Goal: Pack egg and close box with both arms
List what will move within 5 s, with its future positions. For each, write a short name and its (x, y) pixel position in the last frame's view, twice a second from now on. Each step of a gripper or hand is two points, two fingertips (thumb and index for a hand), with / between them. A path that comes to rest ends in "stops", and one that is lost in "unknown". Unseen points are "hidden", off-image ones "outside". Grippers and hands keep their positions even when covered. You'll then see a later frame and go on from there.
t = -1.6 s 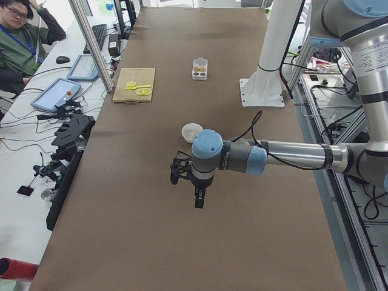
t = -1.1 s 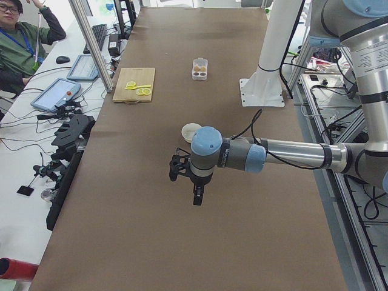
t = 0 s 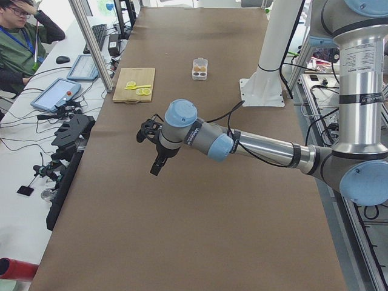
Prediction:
hand on the right: (21, 10)/(12, 2) (25, 7)/(17, 1) (29, 3)/(23, 0) (28, 4)/(24, 2) (24, 9)/(19, 5) (19, 14)/(14, 9) (19, 16)/(14, 10) (19, 15)/(15, 9) (19, 13)/(15, 8) (20, 13)/(14, 8) (20, 13)/(12, 8)
robot's left gripper: (156, 172)/(166, 154) (152, 159)/(165, 143) (157, 141)/(166, 125) (174, 130)/(177, 114) (188, 128)/(189, 114) (190, 130)/(191, 120) (193, 135)/(194, 126) (194, 137)/(194, 128) stops
robot's right gripper: (197, 2)/outside (195, 5)/(194, 0) (192, 12)/(193, 8) (192, 19)/(193, 14) (192, 25)/(195, 20) stops

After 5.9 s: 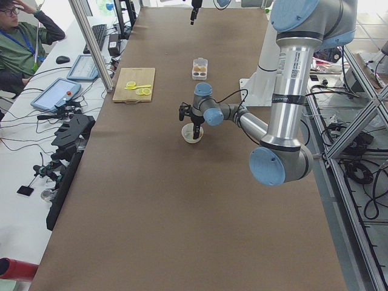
brown egg: (196, 135) (195, 135) (194, 134) (194, 128) (193, 121) hidden hidden hidden hidden hidden (195, 66)
hand on the right: (20, 9)/(13, 2) (21, 9)/(14, 3) (22, 7)/(15, 1) (21, 10)/(16, 4) (20, 14)/(16, 9) (21, 15)/(17, 9) (22, 16)/(18, 10) (22, 16)/(19, 10) stops
robot's left gripper: (195, 139)/(195, 130) (196, 139)/(196, 130) (196, 138)/(196, 132) (195, 136)/(196, 130) (195, 126)/(196, 120) (192, 112)/(193, 106) (193, 94)/(196, 88) (196, 79)/(200, 73) (195, 72)/(199, 67) (197, 67)/(202, 63) (196, 67)/(201, 63)

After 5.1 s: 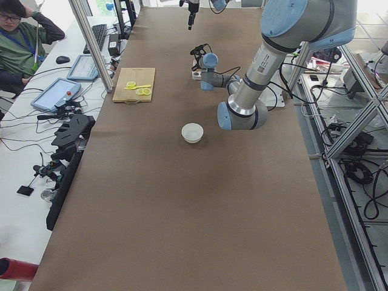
robot's left gripper: (195, 67)/(201, 64) (195, 70)/(201, 67) (198, 72)/(203, 69) (201, 72)/(206, 69) (201, 72)/(206, 69) (200, 72)/(207, 68) (199, 72)/(209, 65) (199, 72)/(209, 65) (199, 73)/(209, 66) (199, 73)/(208, 67) (199, 72)/(203, 69)
robot's right gripper: (190, 31)/(192, 26) (191, 32)/(193, 27) (192, 33)/(195, 28) (194, 35)/(196, 30) stops

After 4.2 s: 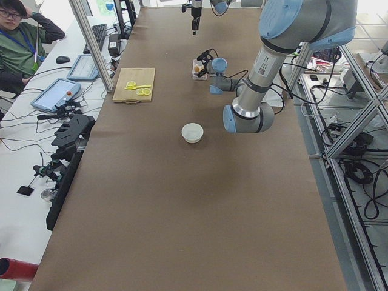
hand on the right: (25, 16)/(21, 10) (23, 16)/(20, 10) (22, 15)/(18, 9) (21, 13)/(18, 8) (21, 12)/(18, 6) (21, 10)/(18, 5) (21, 11)/(17, 4) (22, 11)/(17, 3) (25, 8)/(21, 2) (24, 7)/(21, 1) (21, 7)/(17, 2)
robot's left gripper: (199, 73)/(208, 66) (199, 72)/(207, 66) (197, 73)/(197, 73) (197, 79)/(197, 79) (200, 78)/(200, 78) stops
robot's right gripper: (194, 36)/(197, 32) (195, 36)/(197, 32) (194, 36)/(197, 32) (194, 37)/(197, 34) (194, 38)/(196, 37) (195, 41)/(198, 40) (196, 44)/(198, 43) (197, 49)/(198, 49) (198, 54)/(200, 54) (200, 58)/(201, 59) (201, 59)/(201, 60)

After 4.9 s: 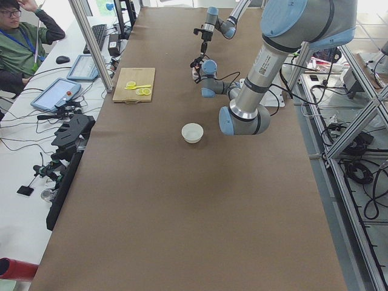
hand on the right: (21, 7)/(17, 1) (20, 9)/(16, 4) (19, 12)/(14, 7) (18, 14)/(13, 10) (17, 16)/(13, 12) (17, 17)/(13, 12) (17, 18)/(13, 12) (16, 19)/(13, 12) (17, 17)/(13, 12) stops
robot's right gripper: (201, 59)/(201, 60) (202, 59)/(202, 59) (201, 58)/(201, 58) (200, 56)/(200, 56) (199, 53)/(199, 53) (199, 52)/(199, 52) stops

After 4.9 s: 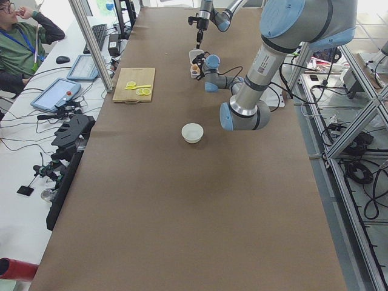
robot's right gripper: (197, 50)/(197, 50) (197, 50)/(197, 50) (197, 50)/(197, 50) (197, 50)/(197, 50) (196, 51)/(196, 51) (195, 52)/(195, 52) (194, 52)/(195, 53) (194, 53)/(195, 54) (195, 56)/(195, 57) stops

